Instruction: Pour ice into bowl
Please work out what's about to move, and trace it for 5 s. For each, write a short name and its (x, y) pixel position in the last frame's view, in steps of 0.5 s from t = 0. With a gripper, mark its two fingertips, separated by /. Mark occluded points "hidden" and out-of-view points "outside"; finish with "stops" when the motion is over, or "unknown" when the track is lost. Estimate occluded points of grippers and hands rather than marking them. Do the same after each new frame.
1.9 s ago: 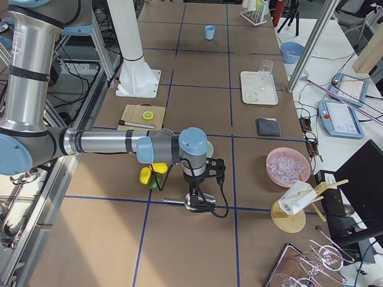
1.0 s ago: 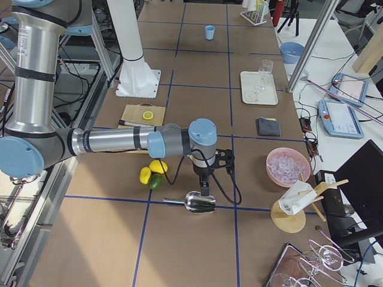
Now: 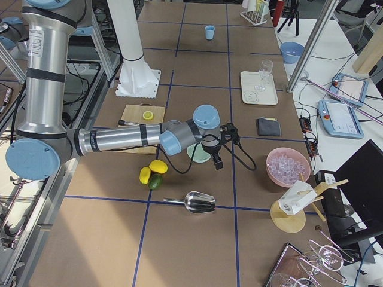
light green bowl: (200, 151) hidden hidden hidden hidden hidden (210, 68) (208, 60) (207, 61) stops
robot's right gripper: (211, 149)/(218, 166) (202, 149)/(208, 165) (199, 157)/(205, 172) (204, 157)/(207, 165) (207, 147)/(207, 148) (210, 107)/(210, 108) (209, 77)/(209, 78) (209, 68)/(209, 69) (207, 68)/(207, 69) (216, 60)/(216, 69) (233, 68)/(234, 80)

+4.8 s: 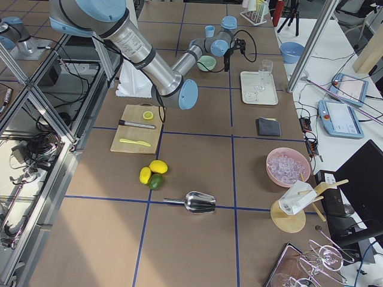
robot's left gripper: outside outside outside outside/(224, 4) (217, 13)/(214, 18) (207, 22)/(205, 26) (203, 29)/(203, 34) (205, 34)/(205, 39) (207, 34)/(205, 39) (210, 32)/(209, 37) (213, 34)/(212, 40)
robot's right gripper: (226, 62)/(227, 73) (244, 87)/(249, 100) (253, 122)/(264, 136) (239, 150)/(250, 166) (233, 155)/(244, 172) (230, 155)/(240, 173) stops

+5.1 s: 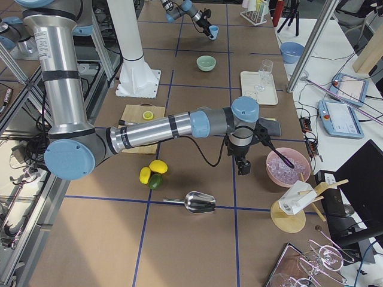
light blue cup: (213, 32) (215, 30) (217, 28) (222, 29) (225, 30) (224, 36) (221, 41) (218, 45) (216, 46) stops
robot's left gripper: (213, 34)/(212, 40) (213, 34)/(213, 38) (217, 31)/(215, 35) (223, 31)/(219, 37) (229, 30)/(225, 38) (229, 36)/(225, 44) (223, 42)/(218, 51) (221, 43)/(218, 51) (218, 44)/(215, 51) stops
robot's right gripper: (231, 156)/(240, 173) (231, 156)/(240, 173) (231, 157)/(240, 174) (230, 157)/(240, 175) (227, 164)/(235, 183) (215, 176)/(220, 196) (213, 179)/(217, 199) (211, 181)/(216, 202) stops

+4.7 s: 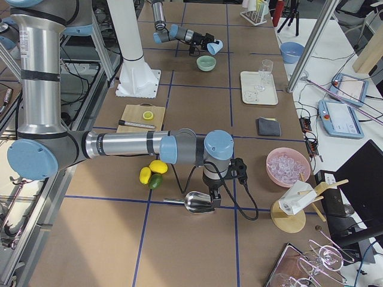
light blue cup: (215, 47) (215, 46) (215, 46) (215, 46) (215, 46) (215, 45) (214, 41) (213, 37) (213, 39) (214, 38) (214, 34)
robot's left gripper: (218, 45)/(216, 50) (218, 45)/(216, 50) (218, 45)/(216, 49) (218, 45)/(216, 49) (218, 45)/(216, 49) (218, 39)/(216, 46) (217, 36)/(214, 45) (216, 38)/(212, 44) (216, 41)/(213, 46) (219, 40)/(216, 44) (217, 32)/(216, 36)

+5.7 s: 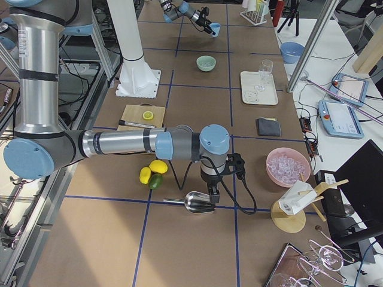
robot's left gripper: (215, 32)/(214, 36) (214, 33)/(213, 37) (213, 33)/(213, 38) (214, 28)/(214, 34) (222, 17)/(220, 23) outside/(228, 7) outside outside outside/(214, 1) outside/(215, 0) outside
robot's right gripper: (209, 179)/(213, 200) (209, 179)/(213, 200) (209, 179)/(213, 200) (209, 178)/(213, 199) (210, 177)/(214, 198) (210, 177)/(214, 198) (210, 177)/(214, 198) (210, 176)/(214, 196) (212, 165)/(217, 186) (215, 135)/(222, 152) (219, 94)/(224, 108)

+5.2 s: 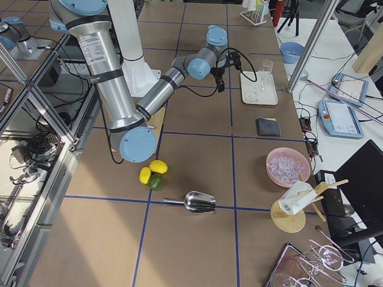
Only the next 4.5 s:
light green bowl: hidden hidden hidden (206, 63) (206, 63) (208, 60) (211, 58) (214, 72) (217, 95) (219, 108)
robot's right gripper: (216, 78)/(220, 91) (215, 60)/(216, 72) (213, 57)/(213, 67) (210, 64)/(210, 73) (208, 68)/(208, 74) (206, 71)/(206, 71) (208, 66)/(208, 66) (219, 71)/(219, 71) (225, 95)/(225, 96) (218, 128)/(218, 128)

